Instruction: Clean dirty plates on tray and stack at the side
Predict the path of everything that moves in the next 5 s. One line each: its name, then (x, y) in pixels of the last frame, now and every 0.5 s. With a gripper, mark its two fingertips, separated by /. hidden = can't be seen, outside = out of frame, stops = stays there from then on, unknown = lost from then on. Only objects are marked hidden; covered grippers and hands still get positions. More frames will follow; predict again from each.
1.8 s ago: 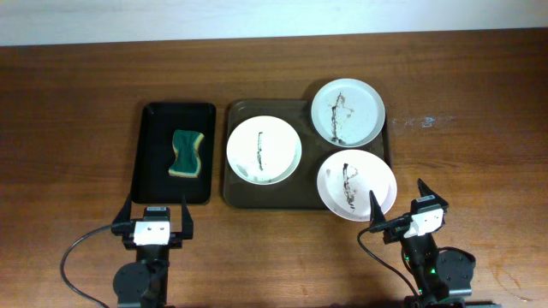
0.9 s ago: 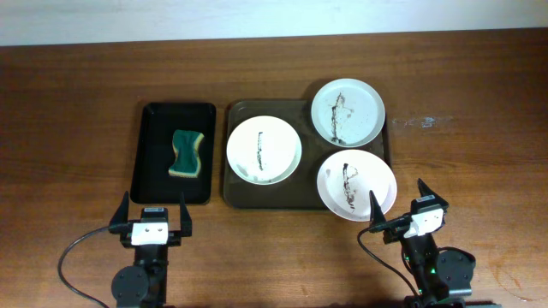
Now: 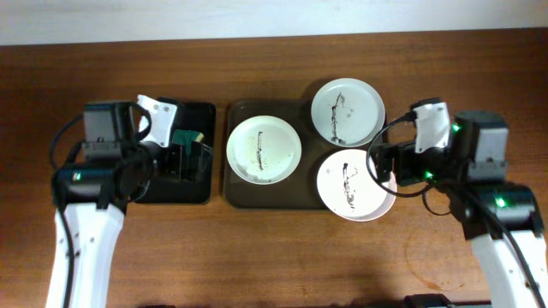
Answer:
green and yellow sponge: (186, 154) (186, 154) (186, 154) (185, 157) (220, 155) (255, 153) (267, 149) (265, 142) (266, 150) (246, 131) (221, 104)
cream white plate: (264, 150) (264, 150) (263, 149) (263, 149) (265, 144) (266, 140) (266, 140) (265, 144) (266, 140) (281, 144) (301, 150)
robot's left gripper: (161, 139)/(204, 148) (128, 130)/(169, 121) (155, 137)/(181, 132) (187, 154)/(187, 154) (255, 133)/(255, 133) (268, 171)/(268, 171) (250, 130)/(250, 130) (268, 134)/(268, 134) (269, 160)/(269, 160) (236, 104)/(236, 104) (222, 94)/(222, 94)
robot's right gripper: (372, 148)/(416, 137) (308, 131)/(324, 133) (298, 147)/(298, 147) (298, 147)/(298, 147) (291, 157)/(291, 157) (298, 155)/(298, 155) (300, 148)/(300, 148) (298, 146)/(298, 146) (299, 147)/(299, 147) (300, 147)/(300, 147) (338, 145)/(338, 145)

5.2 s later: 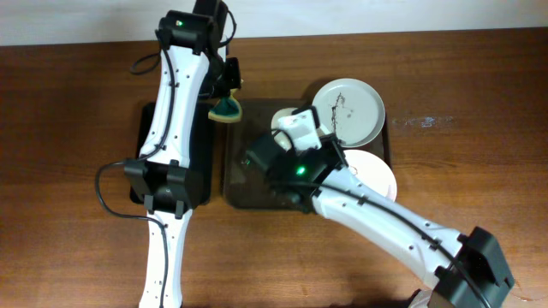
green and yellow sponge: (226, 105) (229, 105) (235, 102) (236, 102) (236, 103) (235, 107) (242, 125) (266, 160) (276, 167) (262, 152) (260, 160)
cream white plate: (298, 137) (303, 151) (435, 126) (443, 140) stops
pale pink plate: (356, 185) (356, 185) (356, 185) (356, 185) (340, 182) (299, 174) (273, 167) (274, 166) (276, 159) (271, 151) (268, 161)
robot's left gripper: (226, 95)/(226, 95) (230, 95)/(230, 95) (237, 92)/(237, 92) (238, 92)/(238, 92) (238, 92)/(238, 92) (236, 94)/(236, 94) (244, 106)/(244, 106) (265, 156)/(265, 156) (262, 157)/(262, 157) (275, 148)/(275, 148) (261, 161)/(261, 161)
robot's right gripper: (336, 139)/(336, 139) (343, 148)/(343, 148) (471, 146)/(471, 146) (464, 153)/(475, 164) (390, 186)/(393, 187) (322, 159)/(323, 159) (310, 164)/(310, 164) (312, 163)/(312, 163) (304, 162)/(304, 162) stops

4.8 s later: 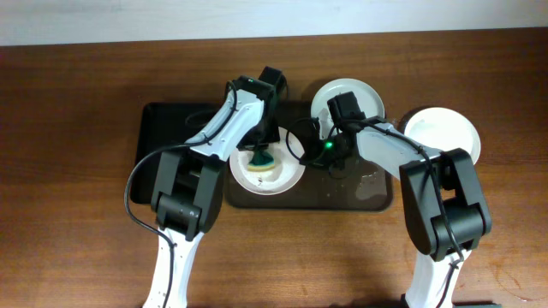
green and yellow sponge: (261, 157) (258, 163) (265, 178) (252, 151) (237, 126) (232, 123) (232, 123) (232, 123) (237, 126) (252, 132) (263, 137)
pale pink plate: (267, 160) (270, 163) (271, 165) (271, 164) (305, 160) (338, 138) (434, 127) (448, 134) (442, 140) stops
pale blue plate: (348, 112) (348, 112) (348, 112) (348, 112) (348, 112) (348, 112) (348, 112) (348, 112) (335, 121) (303, 143) (283, 155)
robot's left gripper: (257, 150)/(257, 150) (264, 157)/(264, 157) (263, 165)/(263, 165) (255, 148)/(255, 148) (230, 113)/(230, 113) (232, 114)/(232, 114) (232, 115)/(232, 115) (231, 114)/(231, 114) (231, 114)/(231, 114) (231, 114)/(231, 114) (272, 146)/(272, 146)
robot's right gripper: (303, 162)/(303, 162) (304, 163)/(304, 163) (304, 163)/(304, 163) (304, 163)/(304, 163) (338, 167)/(338, 167) (378, 134)/(378, 134) (445, 138)/(445, 138) (443, 120)/(460, 131) (355, 154)/(356, 154) (325, 154)/(326, 154) (316, 161)/(316, 161)

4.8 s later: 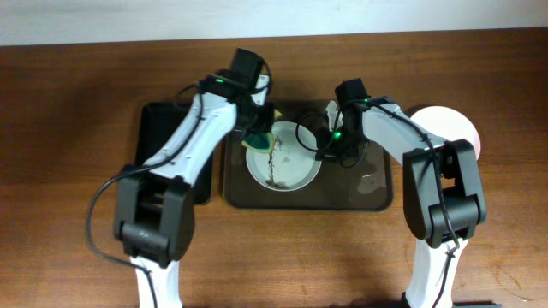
green and yellow sponge: (260, 136) (267, 139) (273, 142) (271, 137) (258, 121) (244, 105) (243, 104) (254, 114) (283, 141) (297, 145) (282, 114)
pale blue plate: (283, 156) (283, 154) (283, 153) (294, 148) (320, 137) (346, 126) (330, 146) (316, 162) (315, 157) stops
robot's left gripper: (259, 125)/(259, 125) (279, 179)/(279, 179) (277, 151)/(277, 151) (269, 160)/(269, 160) (243, 91)/(243, 91) (246, 94)/(246, 94) (243, 95)/(243, 95) (244, 94)/(244, 94) (290, 130)/(290, 130) (298, 146)/(298, 146) (286, 67)/(286, 67)
robot's right gripper: (318, 159)/(318, 159) (316, 162)/(316, 162) (316, 159)/(316, 159) (316, 162)/(317, 162) (332, 162)/(332, 162) (373, 125)/(373, 125) (358, 155)/(358, 155) (344, 157)/(351, 156) (350, 165)/(350, 165) stops

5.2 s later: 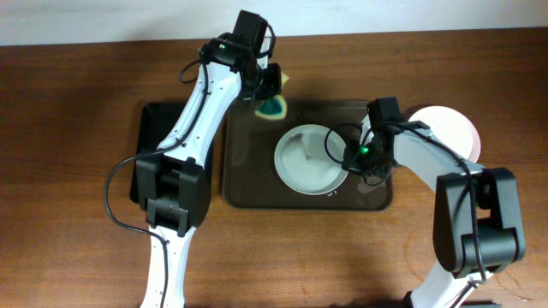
green and yellow sponge: (273, 101) (256, 117) (255, 117) (245, 116) (196, 125) (176, 146) (182, 156) stops
pale blue plate: (312, 159) (353, 139) (368, 136) (419, 138) (440, 139) stops
robot's left gripper: (272, 93)/(272, 93) (258, 106)/(258, 106) (257, 106)/(257, 106) (256, 106)/(256, 106) (200, 96)/(200, 96) (170, 155)/(197, 153) (153, 97)/(196, 93) (153, 97)/(196, 93) (153, 97)/(196, 93) (150, 96)/(194, 93) (119, 159)/(174, 162)
robot's right gripper: (347, 169)/(347, 169) (395, 144)/(395, 144) (400, 141)/(401, 141) (470, 163)/(472, 165) (420, 119)/(450, 134) (389, 120)/(424, 130) (412, 151)/(463, 163) (425, 158)/(479, 162) (390, 185)/(433, 186) stops

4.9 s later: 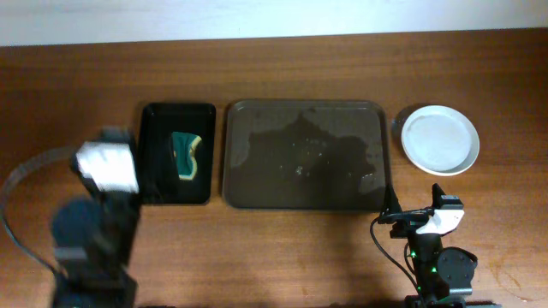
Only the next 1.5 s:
robot's left gripper: (105, 127)/(164, 128) (137, 195)/(184, 197) stops

